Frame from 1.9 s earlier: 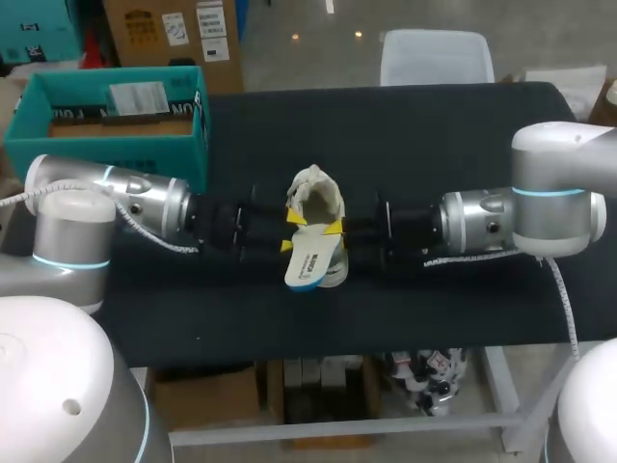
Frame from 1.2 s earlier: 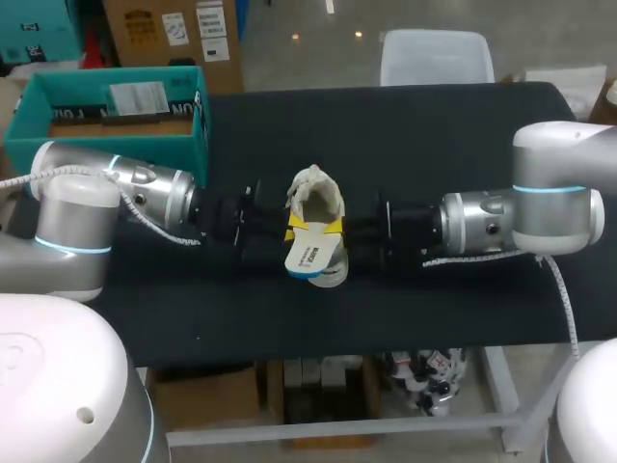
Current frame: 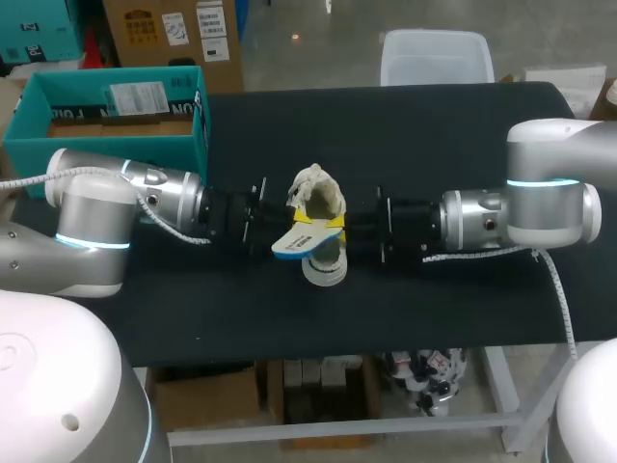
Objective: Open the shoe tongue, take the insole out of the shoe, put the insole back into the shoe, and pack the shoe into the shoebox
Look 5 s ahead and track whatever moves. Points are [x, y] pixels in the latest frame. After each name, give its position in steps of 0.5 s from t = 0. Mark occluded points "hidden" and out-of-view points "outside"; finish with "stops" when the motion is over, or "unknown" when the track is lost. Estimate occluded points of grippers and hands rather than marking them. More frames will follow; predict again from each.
white and blue insole: [312, 230] [313, 231] [314, 229] [313, 231] [317, 229] [317, 228] [318, 225] [319, 222] stops
robot's left gripper: [305, 221] [304, 219] [303, 217] [305, 217] [305, 216] [307, 212] [309, 210] [309, 211] [309, 214] [311, 214] [310, 209]

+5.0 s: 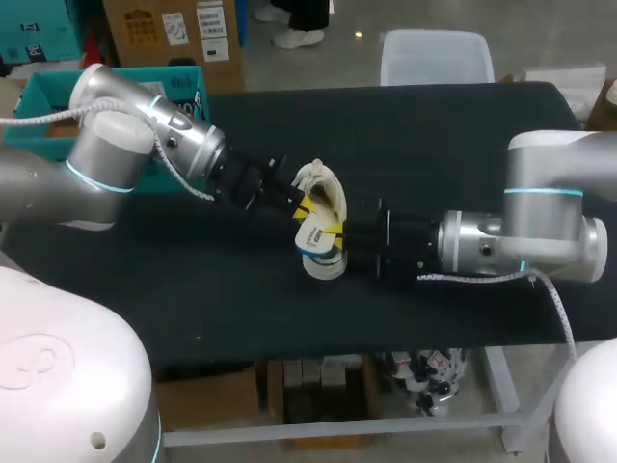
robot's left gripper: [310, 209] [310, 212] [305, 217] [308, 223] [306, 223] [309, 223] stops

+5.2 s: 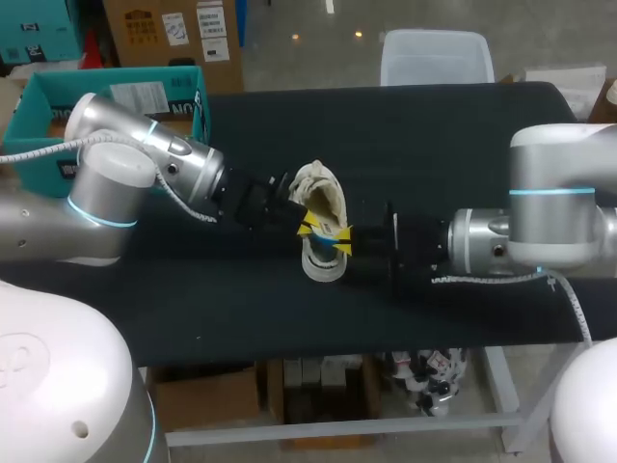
robot's left gripper: [313, 224] [315, 228] [314, 225] [315, 226] [300, 217] [278, 200] [238, 186] stops
robot's right gripper: [340, 243] [337, 244] [336, 238] [335, 240] [334, 245] [332, 249] [332, 252] [340, 248] [331, 247] [330, 238] [328, 232]

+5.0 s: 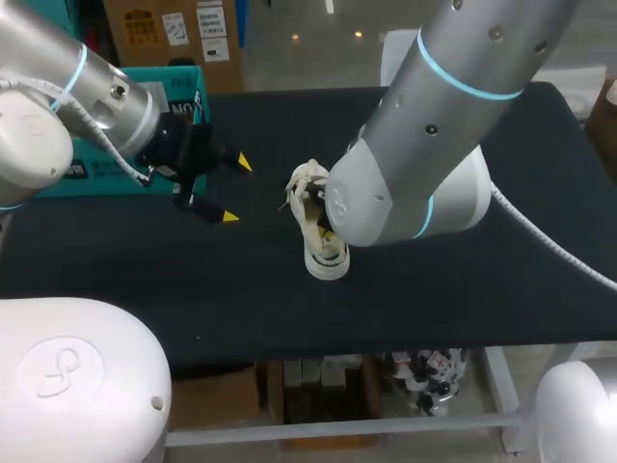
robot's left gripper: [237, 190] [216, 187] [226, 175] [229, 177] [233, 173] [245, 167] [258, 165] [271, 178] [281, 198] [292, 205] [299, 213]
robot's right gripper: [328, 232] [322, 234] [332, 238] [334, 240] [334, 241] [347, 223] [372, 199] [375, 198] [397, 181] [401, 174] [414, 169]

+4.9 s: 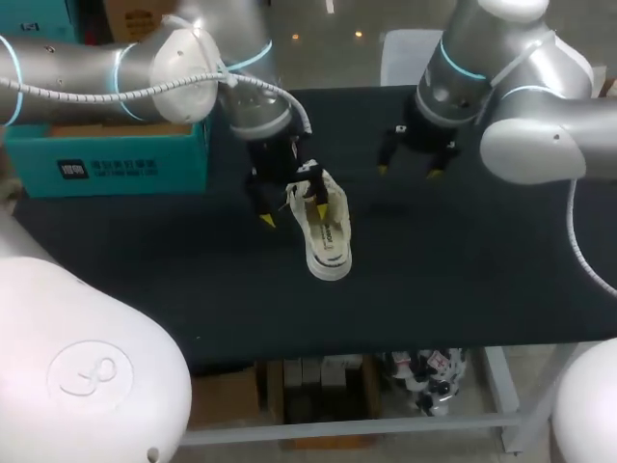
white canvas shoe: [321, 219] [321, 219] [311, 212] [298, 203] [292, 178] [272, 143] [232, 110] [160, 102] [108, 100] [94, 96] [106, 121]
white and blue insole: [323, 220] [323, 220] [312, 213] [299, 205] [293, 182] [273, 147] [233, 114] [160, 106] [108, 105] [94, 101] hidden
robot's left gripper: [296, 213] [301, 214] [298, 209] [294, 190] [284, 164] [276, 123] [225, 87] [155, 89] [98, 90] [82, 86] [99, 100]
robot's right gripper: [411, 169] [413, 169] [407, 172] [404, 165] [401, 159] [405, 163] [399, 173] stops

